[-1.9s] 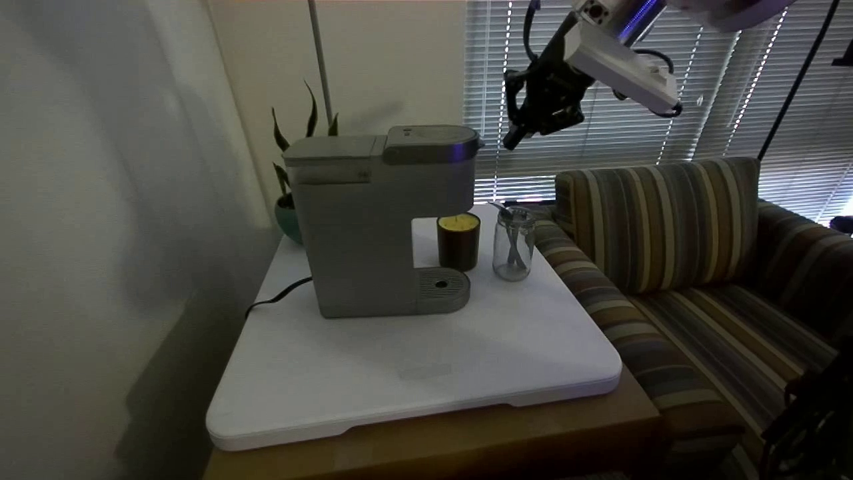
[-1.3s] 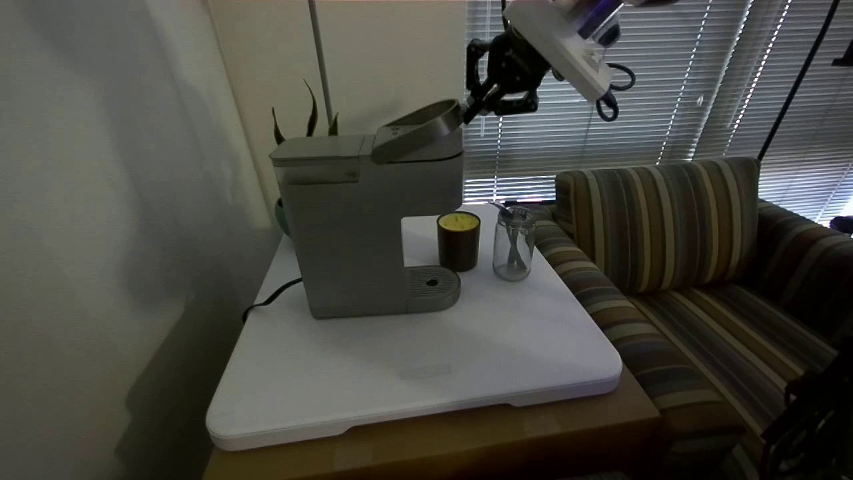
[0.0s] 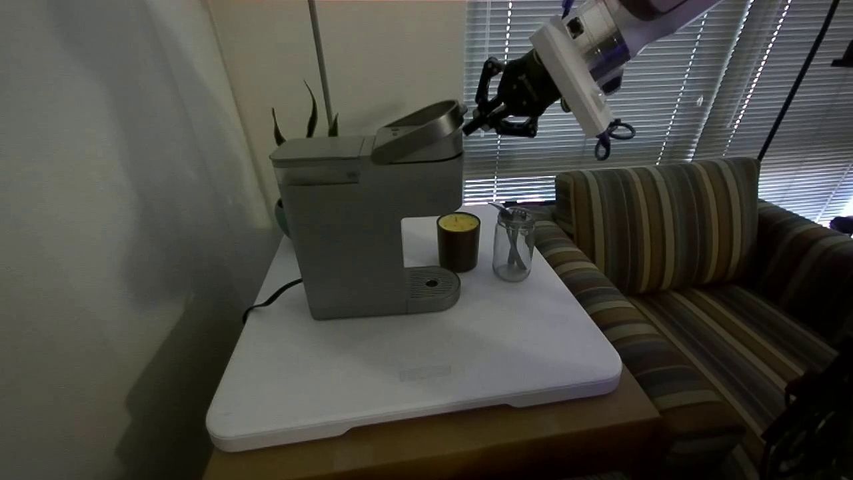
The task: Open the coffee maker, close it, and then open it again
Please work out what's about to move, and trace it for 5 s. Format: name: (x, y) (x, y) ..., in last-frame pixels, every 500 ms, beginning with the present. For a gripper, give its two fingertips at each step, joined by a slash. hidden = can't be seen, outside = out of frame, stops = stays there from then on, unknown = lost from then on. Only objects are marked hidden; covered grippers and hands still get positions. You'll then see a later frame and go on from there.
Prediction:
gripper: (463, 131)/(463, 130) (457, 132)/(457, 132) (458, 135)/(458, 135) (462, 137)/(462, 136) (466, 121)/(466, 120) (464, 111)/(463, 111) (464, 111)/(463, 111) (460, 102)/(460, 102) (456, 93)/(456, 93) (447, 76)/(446, 76) (420, 50)/(420, 50)

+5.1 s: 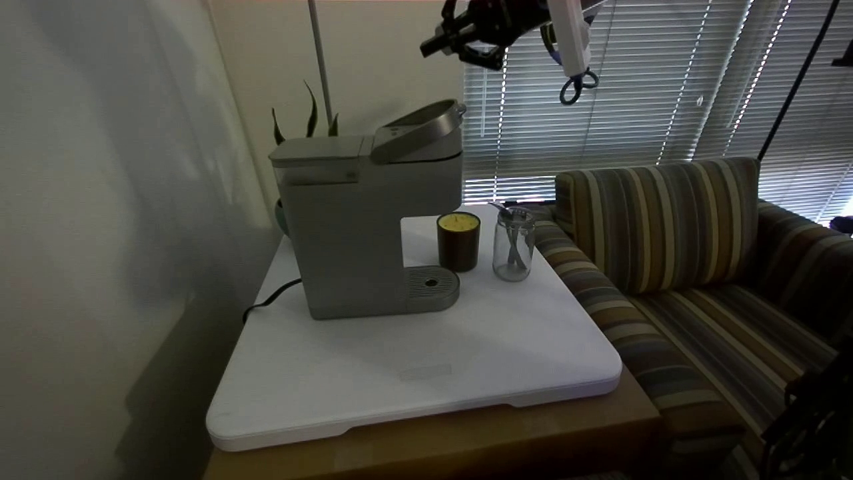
coffee maker lid with handle: (418, 135) (418, 135) (418, 135) (418, 135) (418, 135) (418, 128) (416, 121) (411, 113) (403, 107) (399, 106) (395, 105)
gripper: (420, 51)/(420, 51) (461, 85)/(461, 85) (475, 107)/(475, 107) (468, 115)/(468, 115) (459, 128)/(458, 128) (454, 119)/(453, 119) (443, 100)/(442, 100) (422, 78)/(421, 77) (396, 71)/(396, 71) (390, 68)/(389, 67) (386, 67)/(386, 66)

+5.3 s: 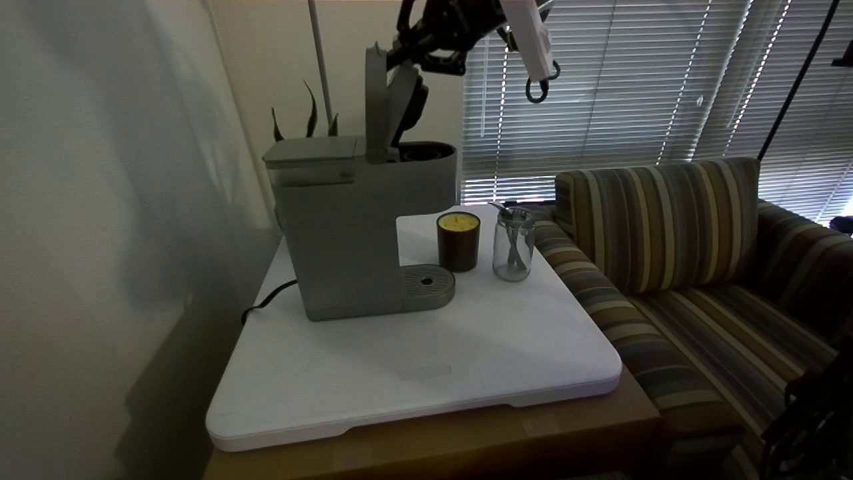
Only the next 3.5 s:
gripper: (380, 67)/(379, 66) (385, 70)/(384, 70) (405, 78)/(404, 78) (409, 78)/(409, 78) (426, 43)/(425, 43) outside outside outside

